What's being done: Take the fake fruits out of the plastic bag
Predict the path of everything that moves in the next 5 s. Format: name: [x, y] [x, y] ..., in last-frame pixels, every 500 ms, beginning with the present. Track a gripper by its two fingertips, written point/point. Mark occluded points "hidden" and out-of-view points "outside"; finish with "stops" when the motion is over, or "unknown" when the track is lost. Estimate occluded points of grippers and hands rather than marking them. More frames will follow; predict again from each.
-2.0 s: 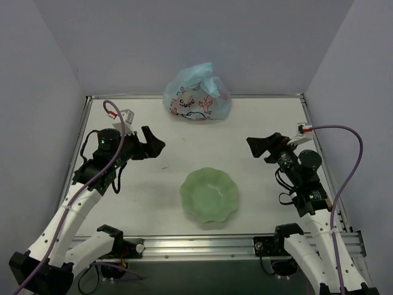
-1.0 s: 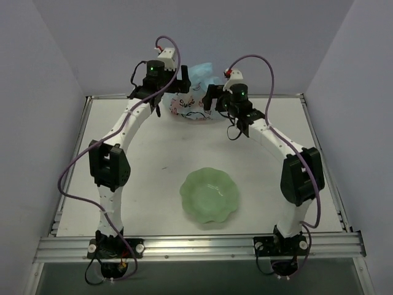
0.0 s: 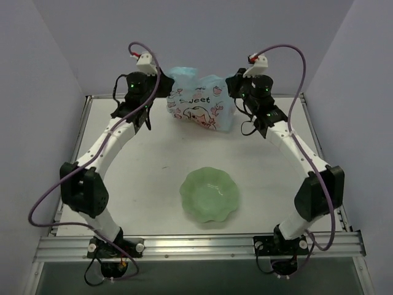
light blue printed plastic bag: [201, 100] [205, 136] [206, 131] [210, 134] [211, 135] [209, 135] [206, 131] [201, 121] [208, 124] stops
red fake pomegranate: hidden hidden hidden [228, 127] [225, 130] [224, 130] [221, 125] [220, 123] [220, 125] hidden hidden
left gripper: [172, 79]/[174, 82] [175, 123]/[176, 125] [177, 130]/[178, 133] [179, 143]/[180, 145] [172, 146]/[186, 156] [206, 140]/[215, 145] [196, 128]/[201, 130] [197, 136]/[200, 139] [191, 118]/[200, 130] [179, 114]/[191, 114] [179, 109]/[184, 110]
right gripper: [227, 84]/[226, 80] [234, 123]/[233, 120] [236, 110]/[234, 107] [251, 136]/[251, 132] [249, 147]/[248, 134] [235, 142]/[233, 130] [221, 122]/[222, 115] [216, 112]/[219, 110] [216, 116]/[218, 113] stops

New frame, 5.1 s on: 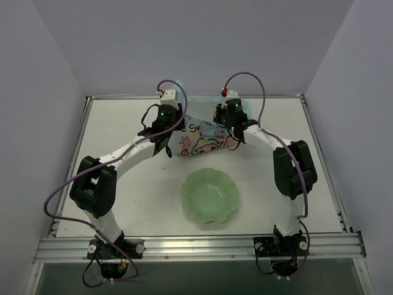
light blue printed plastic bag: [207, 124] [197, 134] [197, 137] [197, 136] [196, 136] [195, 138] [196, 139] [194, 138] [197, 138] stops
yellow fake mango: hidden [192, 135] [195, 141] [195, 140] hidden [196, 139] stops
left gripper: [179, 108]/[182, 109] [166, 137]/[169, 139] [171, 155]/[179, 161] [178, 140]/[194, 149] [197, 131]/[204, 135] [183, 119]/[186, 120] [178, 117]/[182, 122] [186, 119]/[193, 134] [186, 137]/[191, 148] [184, 157]/[187, 160] [181, 159]/[183, 161]
right gripper: [216, 118]/[217, 116] [215, 119]/[217, 117] [214, 119]/[216, 117] [214, 120]/[216, 118] [218, 126]/[220, 123] [223, 141]/[225, 138] [227, 148]/[228, 144] [221, 142]/[222, 138] [219, 132]/[221, 128] [220, 121]/[221, 116] [200, 142]/[201, 125]

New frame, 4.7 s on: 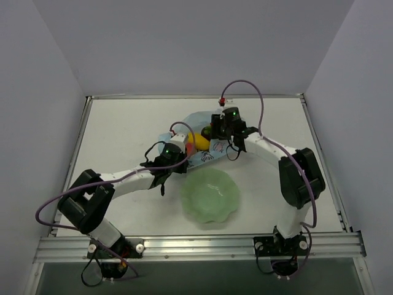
fake peach: [187, 149] [184, 149] [183, 148] hidden [189, 141] [201, 169] [207, 185] stops
left gripper: [184, 157]/[187, 160] [179, 159]/[182, 162] stops
right gripper: [212, 132]/[214, 116] [194, 148]/[194, 129] [183, 153]/[183, 135] [182, 153]/[180, 135] [184, 150]/[187, 130] [198, 178]/[203, 157] [200, 173]/[203, 152] [189, 149]/[200, 131] [185, 142]/[206, 125] [187, 142]/[203, 126] [190, 142]/[199, 128]

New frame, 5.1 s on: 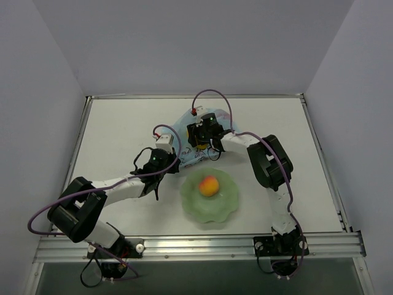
light blue printed plastic bag: [198, 136] [201, 136] [204, 136] [205, 136] [203, 136] [204, 135] [204, 135] [204, 135] [205, 136] stops
yellow fake mango: [197, 140] [195, 141] [198, 164] [202, 199] [206, 205] stops
dark fake mangosteen with green top: hidden hidden hidden [210, 130] hidden hidden hidden hidden [203, 136] [203, 163] [198, 182]
right gripper: [190, 143]/[198, 128] [188, 146]/[195, 129] [191, 170]/[198, 151] [197, 183]/[201, 162] [194, 143]/[213, 131] [195, 125]/[217, 116] [196, 120]/[219, 112] [197, 121]/[220, 112] [198, 136]/[209, 120] [199, 170]/[207, 150] [194, 188]/[199, 170]

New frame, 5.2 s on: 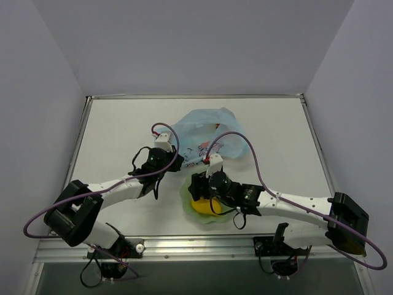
red fake pomegranate: [222, 128] [222, 128] [222, 128] hidden hidden hidden [202, 141] [204, 145] [206, 146] [204, 146] [202, 144]
small fake orange: hidden hidden hidden hidden hidden [205, 137] [186, 140] [187, 141] stops
left gripper: [182, 157]/[184, 159] [183, 157]/[186, 160] [186, 159]/[189, 161] [187, 159]/[190, 162] [189, 161]/[191, 163] [190, 162]/[192, 164] [188, 161]/[190, 163] [187, 162]/[190, 164] stops
right gripper: [192, 194]/[196, 176] [194, 165]/[203, 150] [199, 127]/[219, 122] [209, 115]/[230, 112] [218, 114]/[229, 112] [218, 110]/[224, 109] [229, 119]/[235, 117] [220, 135]/[224, 126] [207, 147]/[211, 128] [195, 148]/[220, 129] [195, 147]/[214, 129]

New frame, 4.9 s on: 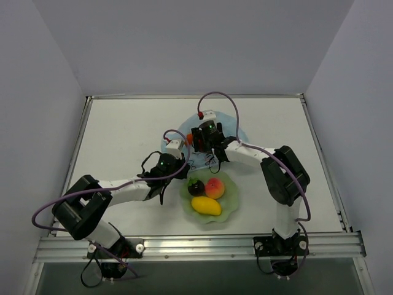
red fake pomegranate: [202, 143] [204, 148] [216, 182] hidden [225, 200] [225, 200] [225, 200] [225, 200] [225, 200] [225, 200] hidden
small fake orange: [189, 139] [189, 139] [187, 138] [187, 138] [188, 139] [186, 139] [184, 136] [187, 137] [193, 142] [200, 188] [205, 200]
right gripper: [195, 146]/[216, 128] [195, 155]/[199, 135] [213, 197]/[221, 176] [213, 200]/[221, 181] [202, 173]/[205, 154] [185, 143]/[190, 128] [178, 136]/[188, 124] [182, 140]/[189, 127] [187, 150]/[192, 132] [194, 196]/[198, 176] [200, 209]/[201, 189]

